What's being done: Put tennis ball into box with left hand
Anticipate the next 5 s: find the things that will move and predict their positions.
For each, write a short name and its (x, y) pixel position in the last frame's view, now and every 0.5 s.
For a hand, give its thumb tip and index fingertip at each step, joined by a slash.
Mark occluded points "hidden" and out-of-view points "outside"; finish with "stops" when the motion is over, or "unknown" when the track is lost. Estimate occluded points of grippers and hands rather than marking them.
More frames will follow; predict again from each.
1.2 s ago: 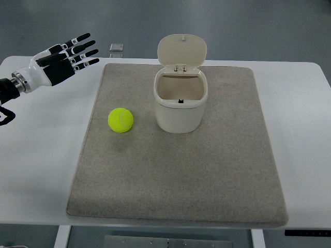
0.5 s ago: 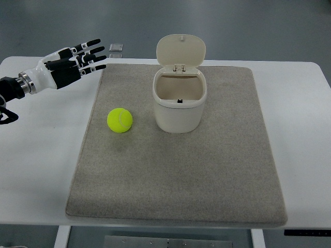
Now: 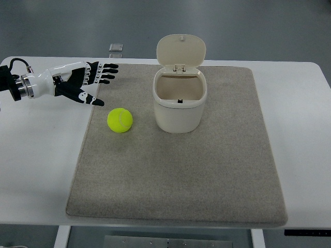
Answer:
yellow tennis ball: (120, 120) (120, 120) (120, 120) (119, 120) (117, 120) (131, 103) (145, 86) (172, 83) (181, 86) (187, 92) (188, 97)
black and white robot hand: (103, 104)/(118, 66) (96, 125)/(119, 88) (99, 135)/(128, 102) (106, 135)/(132, 109) (111, 132)/(131, 114) (123, 114)/(147, 98) (136, 97)/(163, 81) (162, 94)/(190, 80) (171, 96)/(199, 84) (167, 94)/(203, 76) (130, 92)/(170, 69)

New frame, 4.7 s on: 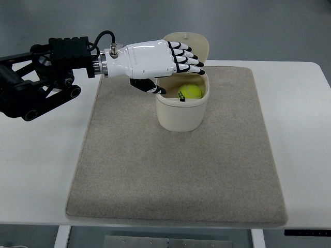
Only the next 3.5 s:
black and white robot hand: (165, 92)/(204, 73) (104, 92)/(145, 66) (91, 77)/(108, 26) (83, 73)/(82, 22) (78, 53)/(72, 10) (71, 49)/(76, 13) (64, 44)/(79, 16) (58, 41)/(81, 19)

